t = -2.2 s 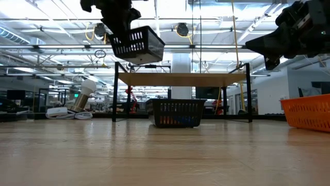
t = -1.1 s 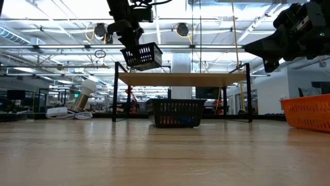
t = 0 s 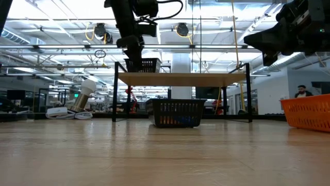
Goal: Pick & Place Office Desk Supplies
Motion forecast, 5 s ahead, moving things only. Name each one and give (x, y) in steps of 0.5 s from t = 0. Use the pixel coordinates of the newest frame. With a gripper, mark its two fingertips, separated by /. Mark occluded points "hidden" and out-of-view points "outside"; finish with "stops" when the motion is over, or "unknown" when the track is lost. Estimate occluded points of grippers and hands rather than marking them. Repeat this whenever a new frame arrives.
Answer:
robot's left gripper: (140, 72)/(140, 72) (143, 65)/(143, 65) (145, 65)/(145, 65) (144, 70)/(144, 70) (144, 68)/(142, 67) (142, 35)/(137, 31) outside (96, 0)/outside (81, 26)/(81, 26) (81, 49)/(81, 49) (80, 55)/(80, 54)
robot's right gripper: (247, 41)/(247, 41) (247, 41)/(247, 41) (247, 40)/(247, 40) (247, 40)/(247, 40) (247, 40)/(247, 40) (247, 41)/(247, 41) (247, 41)/(247, 41) (247, 41)/(247, 41) (247, 41)/(247, 41) (247, 41)/(247, 41) (225, 27)/(225, 27)

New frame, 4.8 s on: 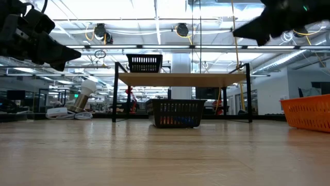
black basket with colorful supplies: (176, 113) (176, 113) (176, 113) (176, 113) (176, 112) (178, 99) (189, 58) (206, 35) (207, 19) (192, 34) (185, 45)
robot's right gripper: (235, 32)/(235, 32) (212, 36)/(211, 37) (187, 57)/(182, 62) (189, 93)/(183, 93) (188, 106)/(184, 105) (191, 103)/(191, 103) (205, 58)/(205, 58) (231, 45)/(231, 45) (220, 16)/(220, 16) (203, 32)/(203, 32) (194, 43)/(194, 43)

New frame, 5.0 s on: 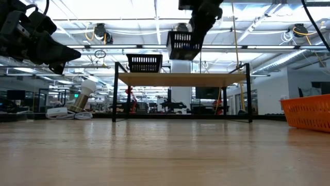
black basket with colorful supplies: (185, 45) (182, 57) (181, 61) (183, 64) stops
robot's right gripper: (194, 43)/(194, 43) (190, 57)/(190, 57) (188, 59)/(188, 59) (191, 65)/(191, 65) (189, 64)/(189, 64) (187, 63)/(186, 64) (198, 25)/(198, 27) outside outside (260, 15)/(260, 15) (265, 6)/(265, 6)

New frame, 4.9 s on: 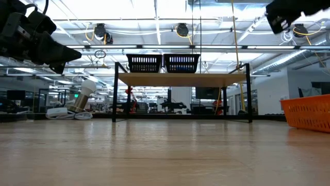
orange slotted basket: (316, 113) (316, 113) (316, 113) (316, 113) (319, 111) (311, 85) (292, 44) (264, 13) (232, 9) (215, 18) (213, 36)
robot's right gripper: (266, 7)/(266, 7) (299, 29)/(296, 31) outside outside outside outside outside (295, 1)/(295, 1) outside (223, 18)/(223, 18) (220, 35)/(220, 35)

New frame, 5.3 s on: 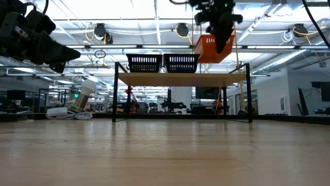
orange slotted basket: (213, 49) (215, 62) (214, 61) (217, 66) stops
robot's left gripper: (80, 56)/(79, 56) (80, 56)/(79, 56) (80, 56)/(79, 56) (80, 56)/(79, 56) (81, 55)/(80, 54) (81, 54)/(80, 54) (81, 54)/(80, 54) (81, 51)/(81, 50) (79, 0)/(79, 0) (85, 29)/(85, 29) (81, 41)/(81, 41)
robot's right gripper: (222, 50)/(222, 50) (223, 65)/(223, 65) (220, 65)/(220, 65) (223, 73)/(223, 73) (224, 72)/(224, 72) (223, 70)/(223, 70) (224, 68)/(221, 70) (222, 41)/(219, 44) outside (257, 8)/(257, 8) (258, 31)/(258, 31)

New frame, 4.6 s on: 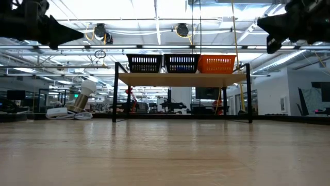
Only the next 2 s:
robot's left gripper: (84, 34)/(84, 34) (83, 47)/(83, 47) (85, 55)/(85, 55) (83, 51)/(83, 51) (83, 52)/(83, 52)
robot's right gripper: (258, 16)/(258, 16) (255, 40)/(255, 40) (255, 50)/(255, 50) (257, 50)/(257, 50) (254, 52)/(254, 52)

